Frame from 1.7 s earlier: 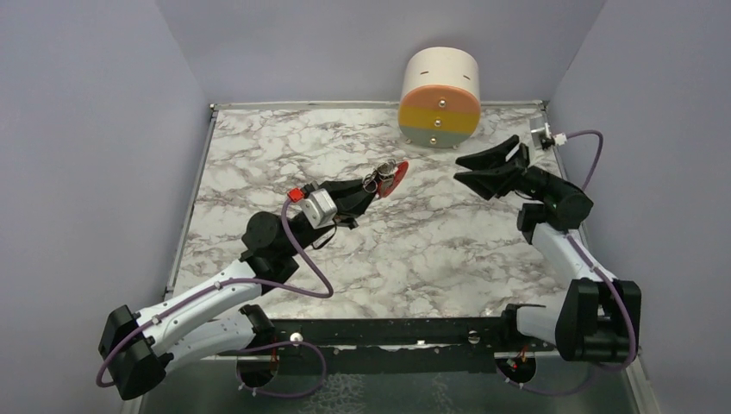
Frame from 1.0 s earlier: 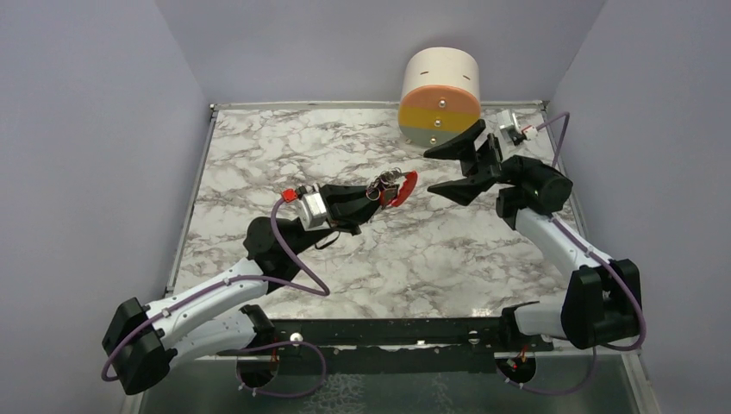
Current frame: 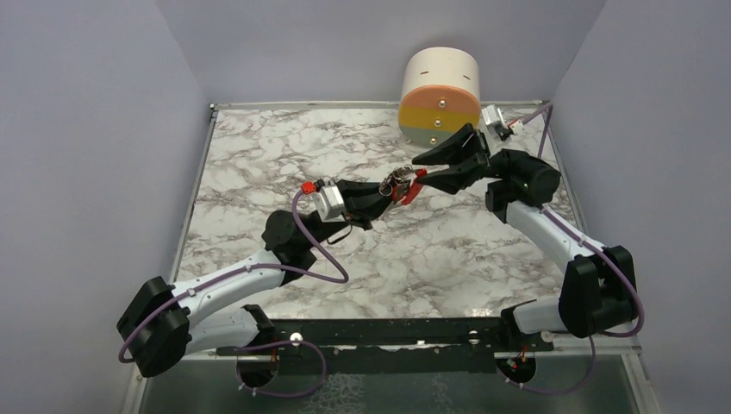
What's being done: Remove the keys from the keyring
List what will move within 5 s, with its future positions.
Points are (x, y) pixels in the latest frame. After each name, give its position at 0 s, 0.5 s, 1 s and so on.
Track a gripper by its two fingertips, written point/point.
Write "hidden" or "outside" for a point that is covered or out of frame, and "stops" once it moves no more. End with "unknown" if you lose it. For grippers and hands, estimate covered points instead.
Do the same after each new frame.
red-handled keyring with tagged keys: (404, 185) (405, 184) (407, 185) (407, 177) (404, 170) (409, 165) (415, 162) stops
robot's left gripper: (403, 183)/(405, 186) (406, 182)/(407, 185) (405, 181)/(407, 184) (389, 173)/(395, 181) (368, 165)/(375, 172) (361, 142)/(365, 145) (407, 156)/(410, 161) (402, 163)/(404, 166) (394, 154)/(397, 158) (398, 153)/(405, 163) (404, 157)/(408, 163)
robot's right gripper: (416, 177)/(412, 161) (407, 178)/(405, 173) (410, 179)/(409, 176) (409, 172)/(409, 169) (407, 165)/(407, 163) (412, 159)/(413, 157) stops

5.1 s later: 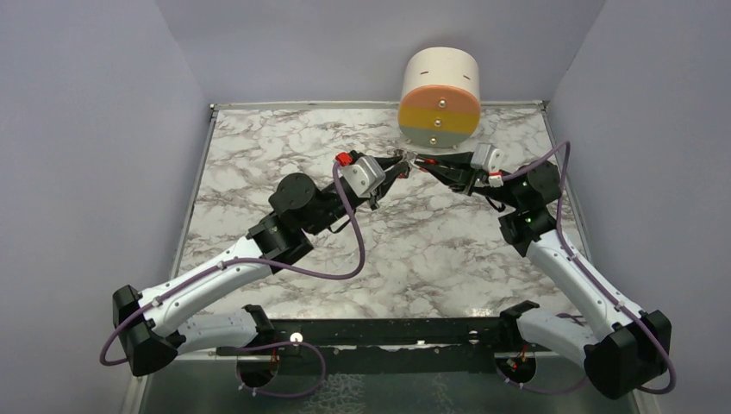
red-handled keyring with tagged keys: (416, 164) (416, 165) (415, 166) (414, 167) (412, 168) (410, 171) (408, 174) stops
robot's left gripper: (405, 158)/(409, 162) (408, 157)/(411, 161) (407, 155)/(407, 156) (397, 153)/(397, 154) (392, 149)/(392, 149) (390, 146)/(390, 146) (375, 146)/(379, 150) (371, 168)/(380, 177) (362, 158)/(374, 170) (353, 158)/(366, 171) (366, 150)/(375, 160)

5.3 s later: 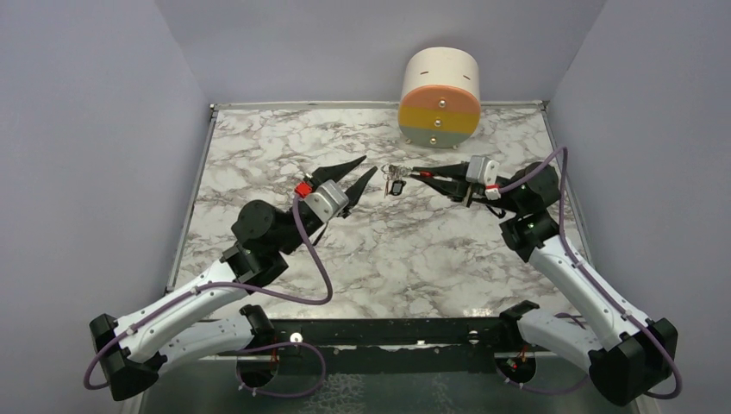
robot's left gripper: (369, 156)/(377, 166) (350, 166)/(356, 172) (354, 157)/(357, 160) (372, 161)/(374, 164) (379, 177)/(380, 178) (369, 175)/(370, 179) (380, 166)/(382, 170) (374, 165)/(377, 169) (379, 166)/(381, 170) stops

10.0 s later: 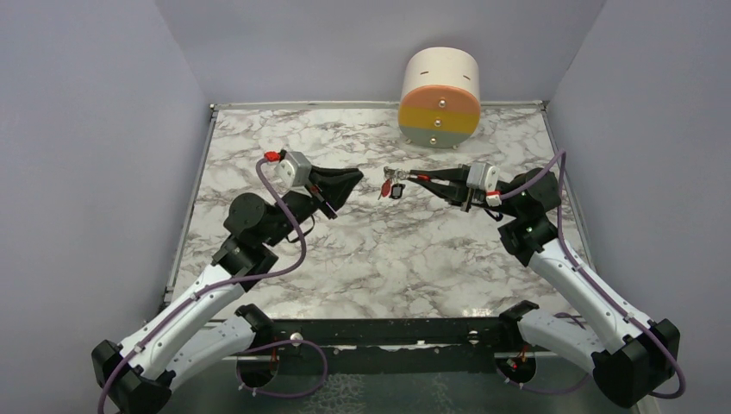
red-handled keyring with tagged keys: (404, 181) (404, 189) (403, 193) (404, 195) (404, 196) (403, 195) (402, 198) (400, 203) stops
robot's left gripper: (361, 169)/(363, 171) (356, 174)/(360, 179) (376, 177)/(379, 183) (385, 187)/(387, 194) (386, 188)/(388, 195) (383, 184)/(386, 191) (379, 174)/(385, 188) (370, 174)/(377, 187) (377, 186)/(382, 199) (375, 194)/(379, 209) (374, 207)/(378, 221)
robot's right gripper: (409, 174)/(410, 171) (407, 182)/(408, 179) (406, 188)/(407, 185) (407, 189)/(407, 186) (405, 190)/(406, 188) (404, 191)/(404, 189) (404, 190)/(404, 188) (403, 196)/(403, 193) stops

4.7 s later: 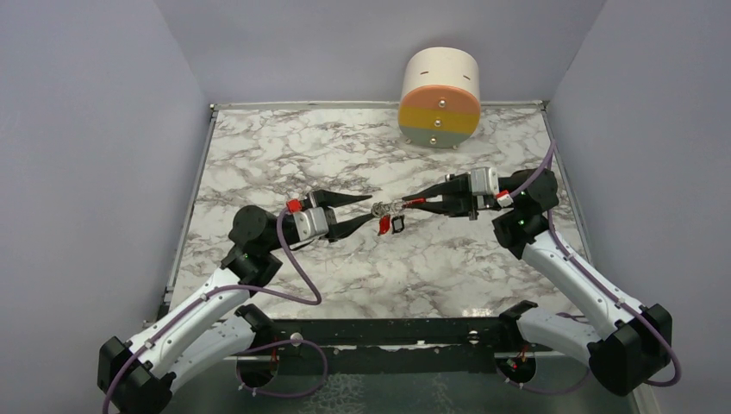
red-handled keyring with tagged keys: (400, 209) (400, 206) (400, 205) (400, 203) (400, 203) (400, 203) (401, 203) (402, 202) (402, 199) (398, 191) (391, 182)
robot's left gripper: (374, 198)/(379, 213) (373, 208)/(377, 222) (371, 195)/(377, 209) (379, 194)/(384, 208) (380, 190)/(385, 204) (383, 184)/(389, 202) (383, 183)/(388, 200) (393, 189)/(396, 201) (397, 200)/(398, 202) (388, 192)/(389, 193) (382, 180)/(383, 182)
robot's right gripper: (404, 202)/(403, 199) (403, 199)/(402, 196) (403, 199)/(403, 196) (404, 198)/(403, 195) (403, 198)/(403, 195) (404, 196)/(404, 194) (405, 197)/(404, 194) (405, 197)/(404, 194) (405, 195)/(405, 187) (428, 194)/(432, 185) (373, 212)/(374, 208)

